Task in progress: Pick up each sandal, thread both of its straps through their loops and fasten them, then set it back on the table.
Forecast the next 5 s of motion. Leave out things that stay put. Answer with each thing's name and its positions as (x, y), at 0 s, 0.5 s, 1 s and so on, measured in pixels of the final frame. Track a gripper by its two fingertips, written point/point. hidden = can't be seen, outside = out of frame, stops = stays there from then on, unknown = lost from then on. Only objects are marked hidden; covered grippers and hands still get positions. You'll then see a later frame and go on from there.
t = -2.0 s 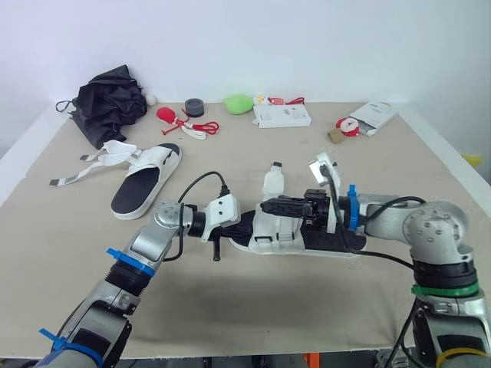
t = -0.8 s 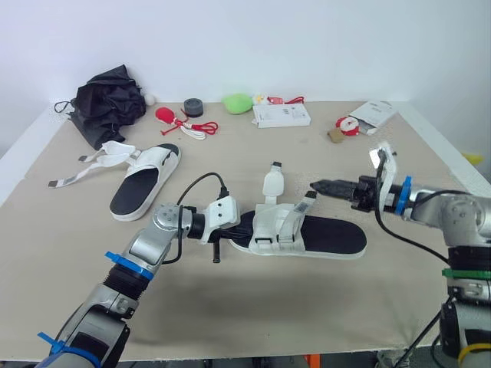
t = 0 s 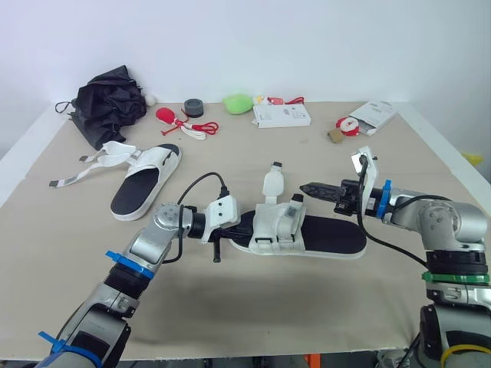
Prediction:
right gripper: (299, 187)/(303, 191) (302, 182)/(305, 187) (289, 199)/(293, 200) (288, 196)/(290, 195) (284, 186)/(286, 183) (283, 182)/(285, 180) (284, 178)/(287, 176) (286, 174)/(288, 171) (285, 170)/(287, 168) (281, 170)/(284, 170) (278, 169)/(281, 171)

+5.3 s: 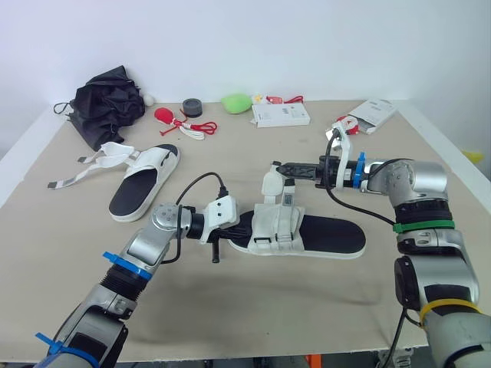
white and black sandal: (296, 232) (294, 231) (291, 231) (290, 230) (291, 231) (295, 233) (298, 235) (298, 242) stops
right gripper: (276, 169)/(279, 172) (265, 175)/(268, 178) (255, 178)/(259, 181) (252, 167)/(255, 170) (250, 164)/(254, 166) (253, 171)/(257, 171) (256, 179)/(260, 176) (254, 198)/(257, 215) (277, 189)/(272, 226) (281, 233)/(267, 264) (262, 259)/(246, 282)

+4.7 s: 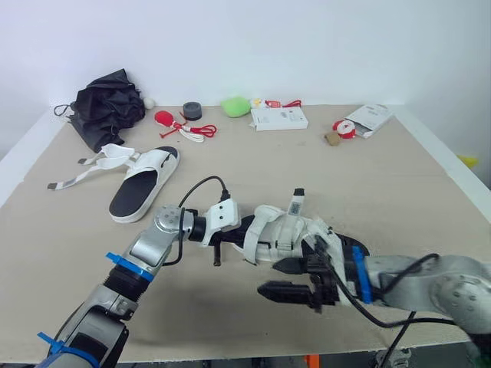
white and black sandal: (298, 244) (297, 243) (295, 239) (294, 232) stops
right gripper: (272, 266)/(257, 289) (256, 255)/(238, 277) (249, 249)/(239, 262) (257, 241)/(257, 244) (269, 229)/(268, 232) (264, 226)/(263, 229) (264, 232)/(263, 234) (264, 232)/(263, 234) (264, 227)/(263, 230) (260, 219)/(259, 222) (262, 227)/(261, 230)

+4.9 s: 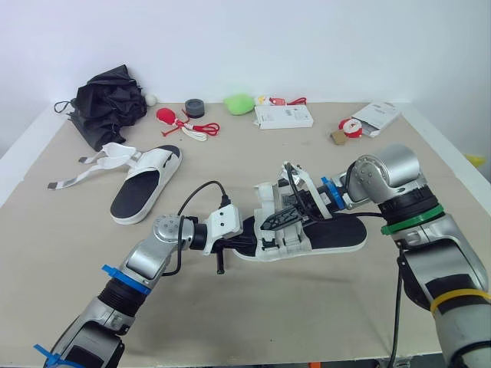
right gripper: (262, 225)/(260, 228) (265, 232)/(264, 235) (269, 252)/(268, 256) (280, 244)/(276, 268) (292, 261)/(281, 283) (282, 256)/(267, 273) (274, 254)/(265, 264) (270, 265)/(269, 268) (270, 276)/(270, 280) (259, 211)/(257, 214) (261, 206)/(258, 210)

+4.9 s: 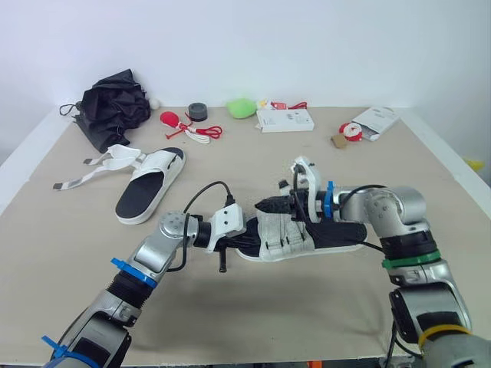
white and black sandal: (300, 235) (300, 233) (300, 232) (301, 230) (331, 214) (362, 198) (374, 189) (372, 186) (366, 184) (370, 185) (371, 185)
left gripper: (260, 242)/(258, 248) (247, 236)/(245, 240) (233, 229)/(232, 233) (220, 223)/(219, 226) (222, 209)/(221, 212) (223, 194)/(223, 197) (222, 191)/(221, 194) (213, 193)/(212, 196) (185, 191)/(184, 194) (173, 175)/(171, 181) (170, 170)/(165, 177)
right gripper: (256, 204)/(255, 206) (279, 213)/(273, 223) (302, 223)/(292, 240) (325, 232)/(310, 257) (339, 210)/(331, 226) (353, 188)/(352, 196) (356, 180)/(365, 179) (345, 185)/(355, 184) (308, 204)/(288, 225) (272, 203)/(254, 226) (254, 203)/(237, 229)

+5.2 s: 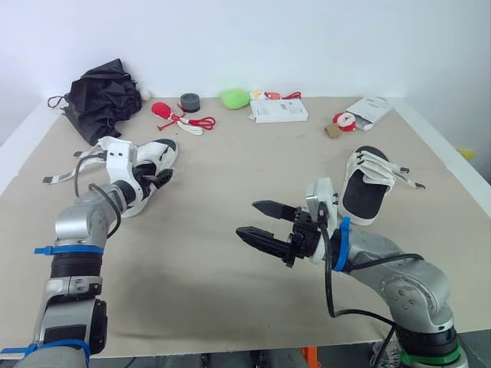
white and black sandal: (371, 185) (371, 185) (371, 185) (371, 185) (371, 185) (371, 185) (369, 186) (366, 186) (363, 185) (359, 183) (357, 182)
white and black sandal: (143, 178) (143, 178) (161, 179) (194, 197) (215, 218) (226, 220) (227, 222) (228, 223) (224, 223) (220, 224) (218, 224)
left gripper: (172, 171)/(165, 179) (186, 166)/(173, 170) (187, 171)/(184, 176) (217, 202)/(214, 206) (234, 236)/(230, 238) (242, 239)/(239, 241) (244, 242)/(238, 243) (245, 245)/(238, 245) (234, 215)/(225, 221) (222, 184)/(211, 197) (214, 164)/(202, 181)
right gripper: (252, 204)/(236, 231) (255, 193)/(236, 220) (258, 192)/(239, 219) (276, 195)/(258, 220) (288, 205)/(276, 224) (271, 221)/(269, 225) (266, 222)/(265, 226) (262, 222)/(262, 227) (260, 222)/(260, 227) stops

